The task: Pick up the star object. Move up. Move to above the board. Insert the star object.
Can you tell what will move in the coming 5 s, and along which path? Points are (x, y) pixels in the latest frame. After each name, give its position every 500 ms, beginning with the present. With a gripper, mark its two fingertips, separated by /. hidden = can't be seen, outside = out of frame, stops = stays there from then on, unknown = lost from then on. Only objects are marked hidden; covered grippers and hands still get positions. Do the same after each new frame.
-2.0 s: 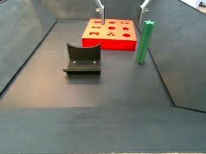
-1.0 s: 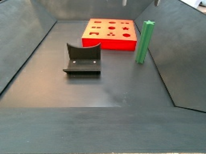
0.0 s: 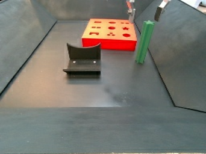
green star-shaped peg: (145, 42) (148, 42) (151, 41) (153, 41) (154, 41) (155, 35) (160, 24) (165, 13) (158, 8) (150, 3) hidden
gripper: (133, 23)/(155, 21) (143, 33)/(165, 31) (149, 33)/(159, 32) (151, 31)/(161, 31) (152, 32)/(162, 31) (154, 26)/(164, 25) (159, 11)/(170, 11) outside outside outside outside

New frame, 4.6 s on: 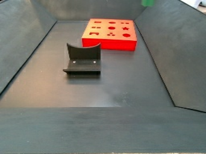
green star-shaped peg: (148, 2) hidden hidden (121, 1) (127, 3) (129, 5) (130, 8) (127, 10) (127, 10) stops
gripper: outside outside outside outside outside outside outside outside outside/(131, 0) stops

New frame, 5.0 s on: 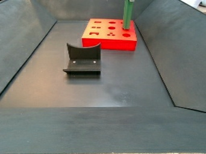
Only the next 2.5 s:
green star-shaped peg: (128, 11) (128, 12) (128, 12) (128, 14) (127, 17) (127, 19)
gripper: outside/(131, 1) outside/(131, 1) (125, 1)/(130, 3) (125, 3)/(130, 5) (125, 9)/(129, 11) (125, 13)/(129, 15)

